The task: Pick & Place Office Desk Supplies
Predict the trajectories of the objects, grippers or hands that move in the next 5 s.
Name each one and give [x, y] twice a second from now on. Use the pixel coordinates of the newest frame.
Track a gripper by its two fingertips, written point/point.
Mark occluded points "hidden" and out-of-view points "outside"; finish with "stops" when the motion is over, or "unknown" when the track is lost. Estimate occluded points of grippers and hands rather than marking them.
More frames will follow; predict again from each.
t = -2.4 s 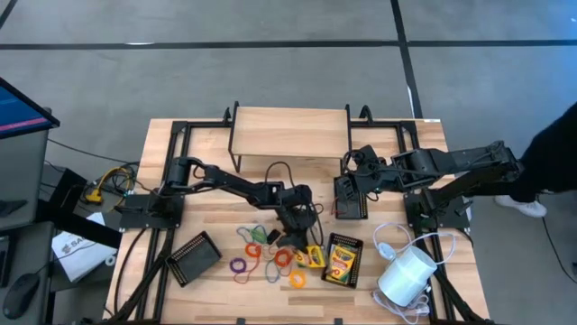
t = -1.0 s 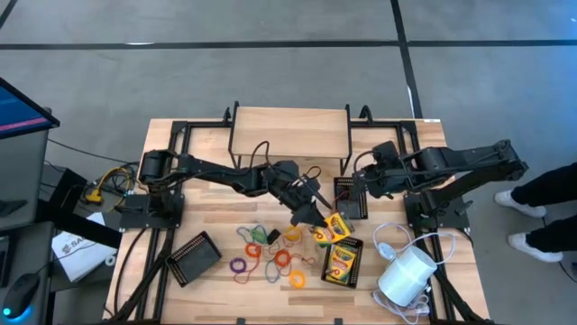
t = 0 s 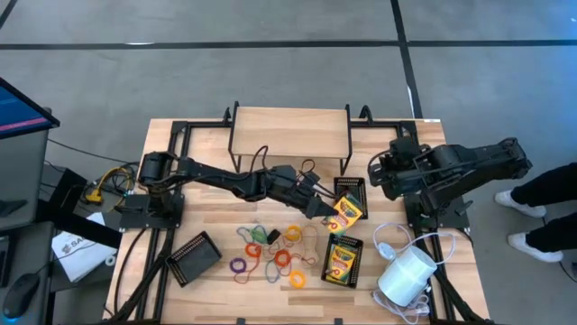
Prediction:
yellow crayon box: [343, 216] [344, 214] [340, 221] [338, 229] [340, 239] [339, 243] stops
robot's left gripper: [338, 215]/[338, 215] [339, 211]/[340, 212] [335, 220]/[336, 221] [332, 228]/[333, 228] [336, 242]/[337, 242] [335, 245]/[335, 245] stops
robot's right gripper: [379, 157]/[384, 155] [390, 151]/[395, 148] stops

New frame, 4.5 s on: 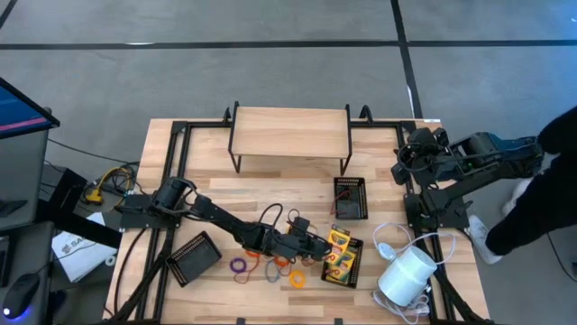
yellow crayon box: [337, 245] [337, 246] [342, 241] [350, 227] [365, 231] [366, 233] [362, 239] [357, 254] [350, 262] [344, 265] [342, 263]
robot's left gripper: [331, 246]/[332, 247] [331, 246]/[332, 246] [337, 240]/[338, 241] [344, 228]/[345, 229] [358, 233]/[358, 234] [358, 233]/[358, 234] [355, 239]/[355, 240] [352, 255]/[353, 255] [346, 261]/[346, 261] [340, 264]/[341, 264] [336, 261]/[337, 262]
robot's right gripper: [394, 150]/[398, 146] [394, 150]/[398, 146] [394, 150]/[398, 146] [394, 150]/[398, 146] [394, 150]/[398, 146] [394, 150]/[398, 146] [394, 150]/[398, 146] [394, 150]/[398, 146] [389, 164]/[393, 161] [384, 169]/[388, 166] [382, 171]/[386, 167]

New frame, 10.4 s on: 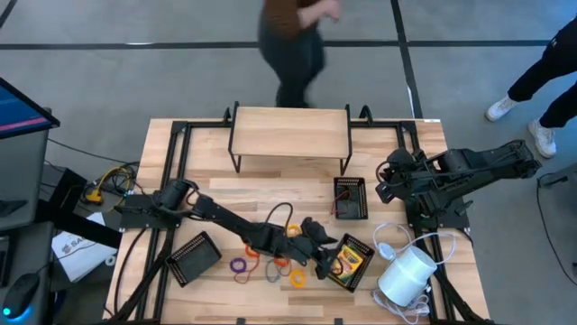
robot's left gripper: [338, 240]/[342, 248] [337, 235]/[340, 243] [317, 228]/[321, 236] [287, 230]/[291, 238] [274, 235]/[279, 242] [270, 235]/[274, 240] [270, 230]/[278, 238] [271, 223]/[279, 232] [273, 231]/[282, 240] [274, 234]/[278, 238] [279, 237]/[279, 238]

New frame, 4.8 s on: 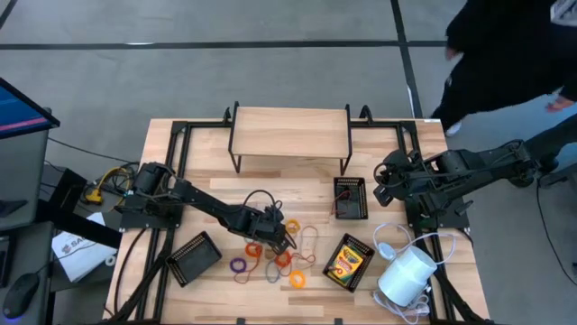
black hair tie: hidden hidden hidden hidden hidden [293, 242] [294, 239] [303, 234] stops
robot's left gripper: [277, 237]/[278, 237] [282, 239]/[282, 239] [294, 234]/[294, 235] [306, 225]/[306, 225] [307, 222]/[308, 222] [298, 244]/[298, 244] [298, 242]/[298, 242] [308, 237]/[308, 237] stops

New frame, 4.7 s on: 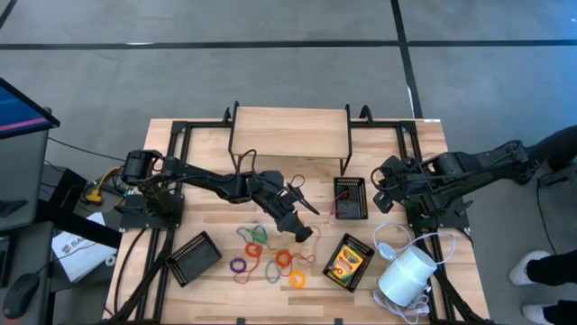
black hair tie: [304, 235] [304, 236] [305, 235] [306, 233] [307, 232] [307, 232] [307, 232] [307, 250] [307, 255] stops
robot's left gripper: [309, 236]/[309, 236] [308, 236]/[308, 237] [310, 234]/[310, 235] [310, 233]/[310, 234] [311, 233]/[311, 233] [311, 232]/[311, 233] [311, 232]/[311, 233] [310, 233]/[311, 236] [312, 233]/[312, 234] [314, 230]/[314, 230] [321, 209]/[321, 209]

